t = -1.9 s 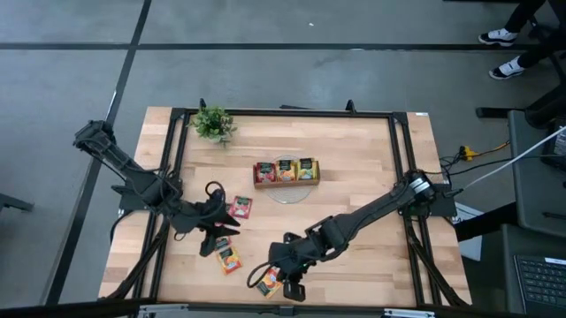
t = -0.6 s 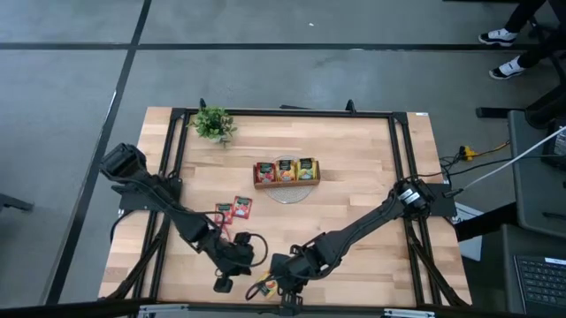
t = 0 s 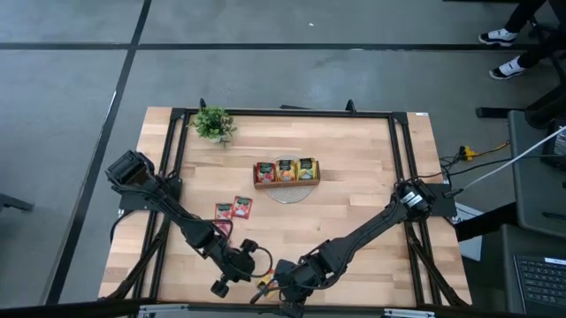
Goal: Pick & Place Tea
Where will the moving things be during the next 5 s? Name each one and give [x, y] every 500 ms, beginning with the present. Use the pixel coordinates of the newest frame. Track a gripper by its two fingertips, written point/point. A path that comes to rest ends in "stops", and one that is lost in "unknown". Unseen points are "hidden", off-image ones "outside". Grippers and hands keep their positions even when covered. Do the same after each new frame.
robot's left gripper: [250, 280]/[250, 280] [254, 283]/[254, 283] [255, 285]/[255, 285] [256, 286]/[256, 286] stops
robot's right gripper: [290, 300]/[290, 300] [291, 306]/[292, 306] [288, 303]/[289, 303] [287, 302]/[288, 302] [287, 301]/[287, 300] [286, 300]/[287, 300] [287, 300]/[287, 300] [283, 289]/[286, 287] [286, 292]/[298, 282] [282, 292]/[292, 280] [277, 293]/[287, 282]

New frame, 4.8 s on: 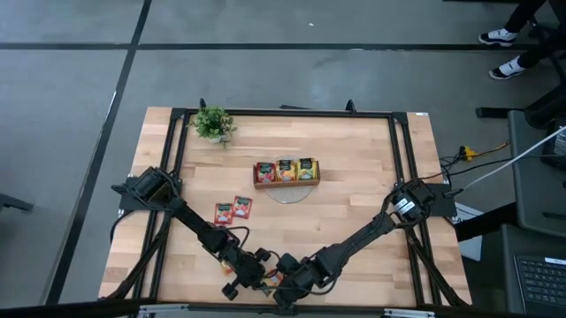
orange tea packet: [272, 284] [271, 283] [270, 283] [268, 290] [271, 274] [276, 244] [279, 221] [273, 214] [268, 206] [270, 194] [272, 182]
robot's left gripper: [260, 288]/[260, 288] [260, 288]/[260, 288] [260, 288]/[260, 288] [262, 289]/[262, 289] [265, 257]/[264, 258] [259, 223]/[258, 228] [260, 211]/[259, 222] [263, 206]/[263, 217] [265, 208]/[264, 216] [266, 210]/[266, 210] [268, 186]/[268, 186]
robot's right gripper: [277, 294]/[287, 283] [274, 285]/[281, 276] [276, 279]/[277, 279] [277, 286]/[278, 286] [276, 269]/[276, 269] [287, 244]/[287, 244] [290, 220]/[290, 220] [283, 217]/[284, 217] [278, 213]/[279, 212] [278, 214]/[280, 210] [290, 205]/[297, 195]

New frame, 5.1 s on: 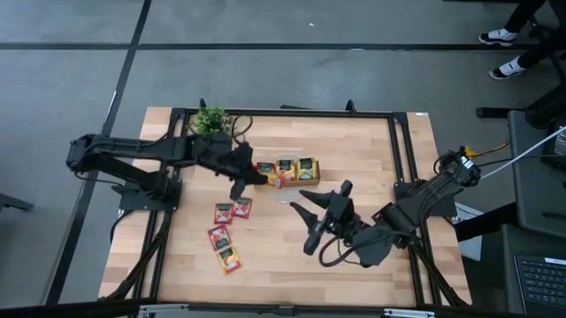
orange tea packet: [272, 179] [277, 176] [282, 172] stops
robot's left gripper: [267, 182]/[267, 182] [272, 176]/[272, 176] [282, 168]/[282, 168] [278, 162]/[278, 162] [279, 162]/[279, 162] [279, 169]/[279, 169] [280, 166]/[280, 167] [281, 167]/[280, 168] [280, 168]/[280, 170] [283, 169]/[283, 169] [296, 175]/[296, 175]

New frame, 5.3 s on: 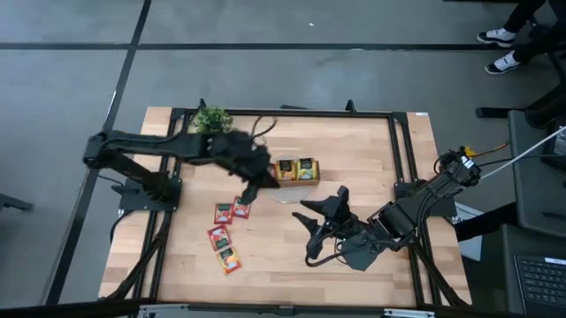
robot's left gripper: [279, 186]/[279, 187] [253, 206]/[253, 208] [236, 213]/[236, 216] [228, 212]/[228, 215] [219, 198]/[220, 200] [217, 198]/[217, 200] [231, 197]/[231, 198] [238, 198]/[237, 200] [234, 195]/[234, 197] [232, 190]/[232, 191] [229, 200]/[229, 201]
robot's right gripper: [294, 210]/[301, 201] [276, 221]/[281, 211] [260, 222]/[265, 213] [258, 203]/[259, 202] [250, 208]/[250, 207] [248, 201]/[248, 200] [247, 201]/[248, 201] [248, 205]/[248, 204] [248, 207]/[248, 207] [249, 195]/[249, 195] [252, 198]/[253, 198]

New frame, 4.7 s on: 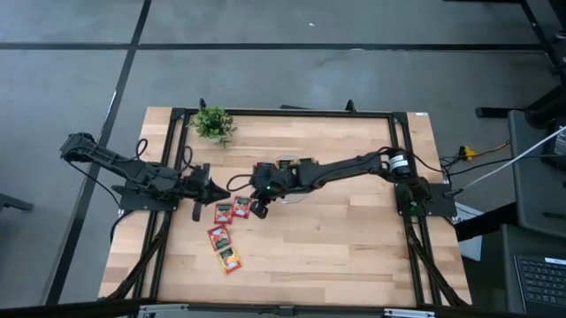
red tea packet: [241, 207] [241, 207] [241, 207] [241, 207] [242, 207] [243, 209] [244, 209] [243, 209] [242, 210] [243, 211] [254, 215]
robot's left gripper: [231, 195]/[231, 196] [227, 200]/[227, 201] [228, 207]/[228, 207] [232, 214]/[232, 214] [234, 217]/[234, 217] [236, 218]/[236, 218] [236, 218]/[236, 218] [237, 218]/[237, 219] [237, 219]/[237, 219] [237, 227]/[237, 227] [239, 226]/[239, 226]
robot's right gripper: [251, 196]/[251, 196] [252, 198]/[253, 198] [253, 213]/[253, 213] [253, 210]/[253, 210] [253, 210]/[253, 209] [255, 204]/[257, 203] [253, 205]/[265, 199] [247, 209]/[258, 204] [246, 208]/[253, 205] [249, 209]/[249, 209] [259, 213]/[259, 213]

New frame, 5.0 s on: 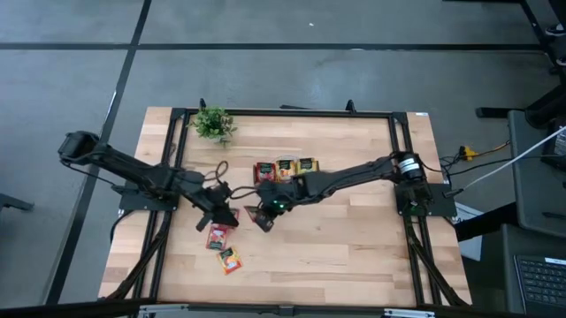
red tea packet: [254, 215] [252, 227] [253, 226] [253, 226] [253, 227] [253, 227] [252, 226] [253, 218] [256, 195] [260, 175] [265, 172]
robot's left gripper: [239, 226]/[239, 226] [241, 215]/[240, 218] [243, 213]/[240, 220] [249, 221]/[246, 229] [250, 212]/[247, 220] [250, 216]/[247, 224] [250, 220]/[249, 223] [246, 221]/[246, 221] [254, 187]/[254, 187] [258, 175]/[258, 175] [261, 171]/[261, 171]
robot's right gripper: [259, 213]/[259, 213] [257, 224]/[257, 224] [259, 224]/[259, 224] [258, 223]/[258, 223] [258, 225]/[258, 225] [257, 225]/[257, 225] [257, 225]/[257, 225] [258, 231]/[260, 226] [264, 229]/[266, 220] stops

